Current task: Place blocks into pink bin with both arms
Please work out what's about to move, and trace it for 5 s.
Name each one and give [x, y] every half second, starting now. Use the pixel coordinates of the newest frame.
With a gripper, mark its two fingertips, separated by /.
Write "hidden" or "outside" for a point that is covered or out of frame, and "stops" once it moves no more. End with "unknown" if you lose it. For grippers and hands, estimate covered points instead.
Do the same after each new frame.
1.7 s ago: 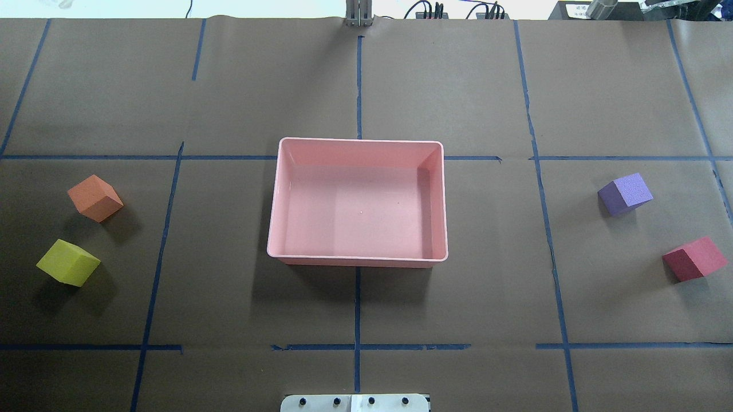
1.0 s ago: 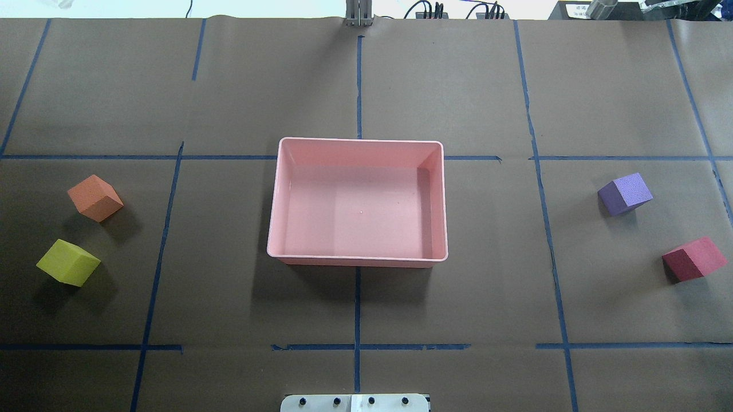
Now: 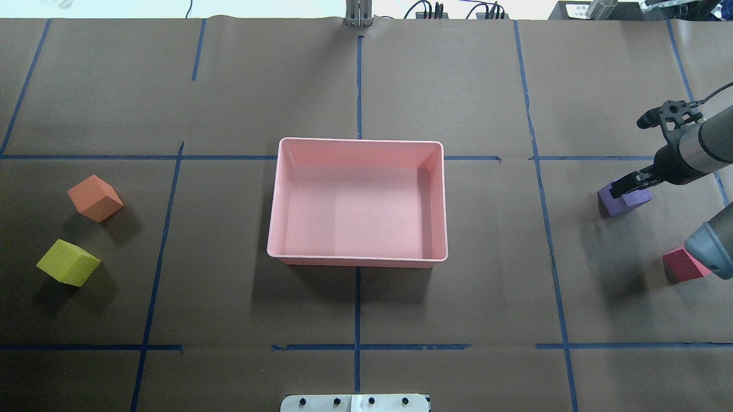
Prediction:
purple block: [625, 195] [620, 193] [595, 188] [526, 179] [457, 170] [420, 191] [404, 234] stops
robot's left gripper: outside outside outside outside outside outside outside outside/[31, 170] [50, 165]/[80, 187] [72, 181]/[98, 206] [73, 183]/[100, 207]
robot's right gripper: [614, 194]/[650, 182] [608, 206]/[643, 193] [597, 196]/[619, 188] [515, 163]/[540, 160] [412, 164]/[441, 168] [349, 209]/[380, 215] [346, 198]/[394, 206] [401, 174]/[450, 177] [418, 173]/[467, 174] [425, 175]/[474, 177] [428, 177]/[477, 179]

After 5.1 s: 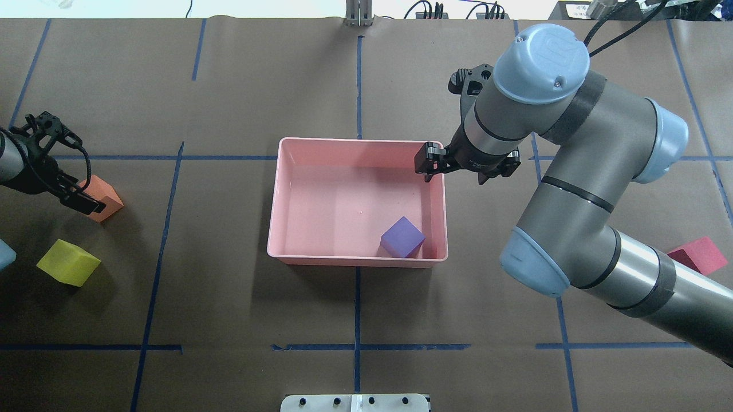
orange block: [95, 198] [97, 199] [117, 180] [147, 149] [215, 162] [306, 203] [347, 230] [350, 241] stops
red block: [694, 260] [694, 260] [694, 260] [694, 260] [694, 260] [694, 260] [694, 260] [693, 259] [686, 255] [680, 250] [646, 237]
robot's left gripper: [75, 184]/[102, 208] [86, 192]/[110, 213] [93, 190]/[110, 205] [117, 150]/[139, 160] [223, 159]/[251, 159] [305, 186]/[337, 183] [305, 188]/[352, 182] [306, 187]/[353, 181] [306, 187]/[353, 181] [305, 187]/[353, 182] [278, 192]/[326, 192]
robot's right gripper: [429, 178]/[478, 179] [430, 178]/[479, 180] [431, 176]/[480, 176] [480, 170]/[529, 166] [580, 175]/[625, 160] [660, 206]/[701, 185] [690, 238]/[727, 221] [692, 264]/[727, 247] [688, 275]/[723, 258] [673, 267]/[696, 255] [648, 251]/[672, 240]

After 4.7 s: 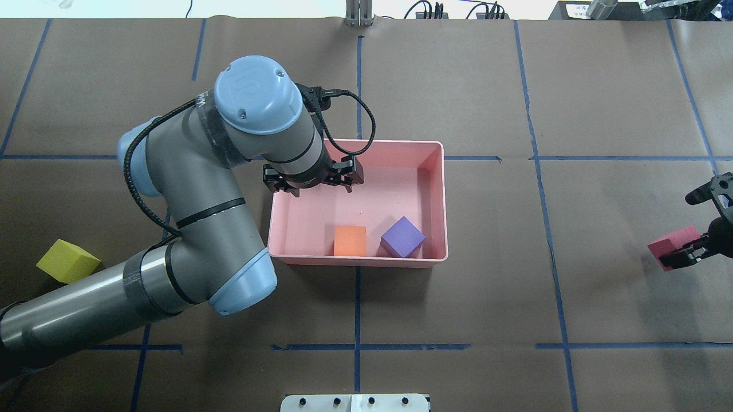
red block: [677, 248] [617, 227] [558, 205] [456, 189] [406, 198] [408, 199] [410, 201] stops
yellow block: [69, 262] [69, 262] [69, 262] [69, 262] [69, 262] [69, 262] [69, 262] [70, 262] [71, 262] [75, 263] [104, 245]
robot's left gripper: [299, 189]/[346, 185] [247, 185]/[293, 191] [169, 160]/[210, 177] [65, 162]/[102, 185] [18, 197]/[56, 218] [33, 229]/[70, 247] [43, 244]/[79, 262] [46, 255]/[81, 273] [53, 262]/[82, 278] [65, 265]/[87, 277] [92, 240]/[114, 251]
robot's right gripper: [665, 261]/[687, 249] [618, 231]/[642, 223] [532, 199]/[561, 195] [426, 193]/[458, 194] [382, 196]/[426, 199] [381, 198]/[428, 201] [387, 202]/[433, 204] [390, 203]/[437, 206] [391, 204]/[437, 206] [389, 203]/[436, 206] [396, 198]/[443, 200]

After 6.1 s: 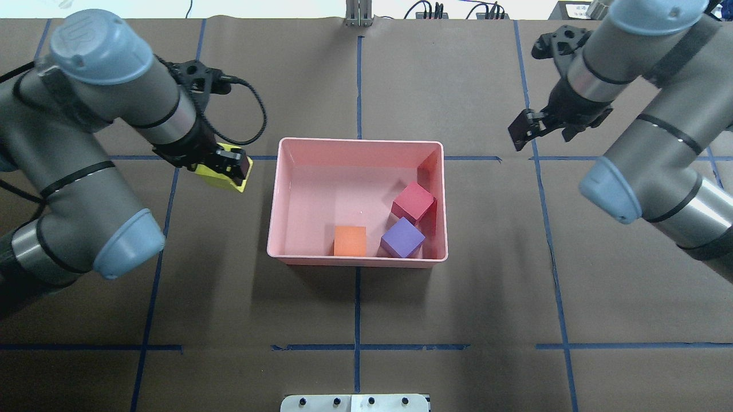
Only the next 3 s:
yellow block: [225, 166] [317, 168] [362, 199] stops
robot's left gripper: [238, 172]/[269, 176] [302, 169]/[340, 171] [273, 169]/[320, 175] [161, 138]/[205, 153] outside/[23, 139] outside outside
robot's right gripper: [545, 144]/[589, 133] [643, 143]/[682, 127] outside outside outside stops

